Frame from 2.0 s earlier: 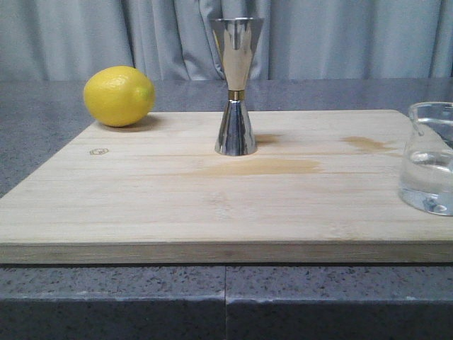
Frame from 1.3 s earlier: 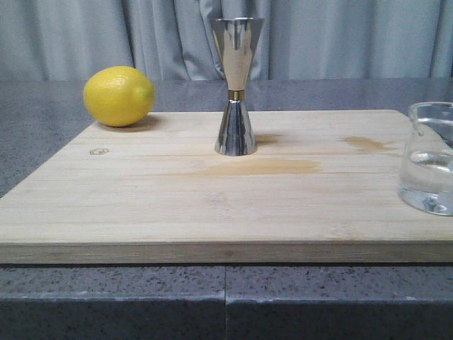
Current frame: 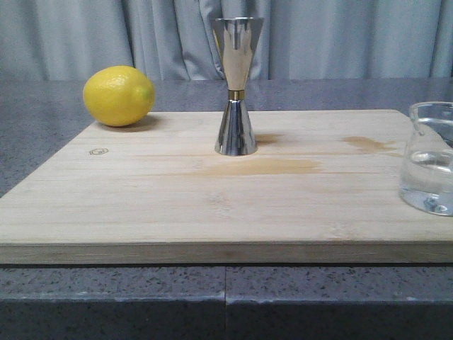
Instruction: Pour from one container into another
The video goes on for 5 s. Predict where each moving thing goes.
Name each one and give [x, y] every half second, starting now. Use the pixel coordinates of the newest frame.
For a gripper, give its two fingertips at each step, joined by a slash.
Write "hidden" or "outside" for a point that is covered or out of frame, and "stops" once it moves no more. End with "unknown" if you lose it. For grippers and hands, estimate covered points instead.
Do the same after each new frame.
robot's left gripper: outside outside outside outside outside outside/[18, 1] [153, 54]/[169, 56] [194, 62]/[209, 66] [235, 98]/[251, 108] [262, 106]/[277, 117] [265, 106]/[277, 114]

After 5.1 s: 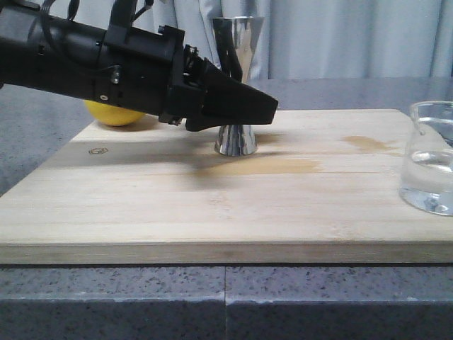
steel double jigger: [236, 86] [238, 86] [239, 79] [240, 74] [240, 71] [244, 63] [246, 56] stops
robot's left gripper: [266, 107]/[276, 113] [268, 107]/[275, 111] [276, 85]/[282, 88] [277, 83]/[283, 86] [278, 83]/[283, 86] [286, 67]/[291, 70] [289, 57]/[294, 60] stops

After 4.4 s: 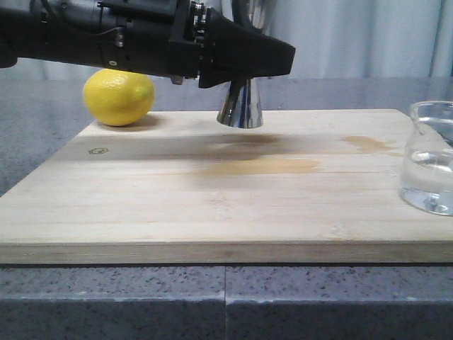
small clear glass beaker: [435, 159] [435, 159] [435, 159] [435, 159] [435, 159] [435, 159] [435, 159] [435, 158] [435, 145] [426, 85] [416, 25]
robot's right gripper: outside outside outside outside outside outside [410, 116]/outside [404, 120]/[443, 115] [410, 117]/[444, 114] [405, 76]/[441, 74] [416, 1]/outside

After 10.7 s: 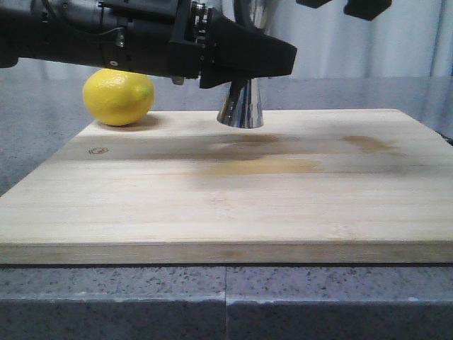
small clear glass beaker: hidden hidden hidden hidden hidden hidden hidden hidden hidden [417, 69] [399, 100]
robot's right gripper: outside outside outside outside outside outside outside outside outside [402, 48]/[436, 46] [374, 88]/[405, 86]

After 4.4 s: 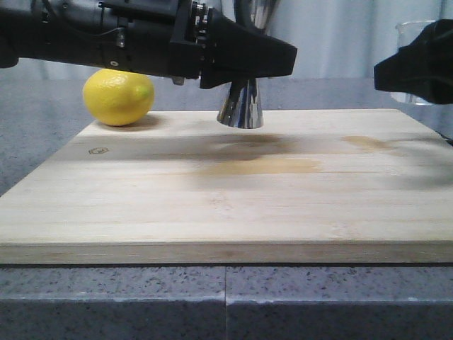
steel double jigger: [248, 55] [248, 55] [248, 55] [248, 55] [248, 55] [245, 54] [232, 58] [233, 84] stops
small clear glass beaker: [421, 63] [402, 94] [391, 113] stops
robot's left gripper: [289, 58]/[293, 61] [289, 58]/[293, 61] [289, 58]/[293, 61] [289, 58]/[293, 61] [289, 58]/[293, 61] [288, 58]/[292, 61] [271, 60]/[275, 64] [270, 92]/[273, 97] stops
robot's right gripper: [410, 36]/[446, 33] [375, 84]/[406, 81] [364, 90]/[414, 86] outside outside outside outside outside outside outside outside

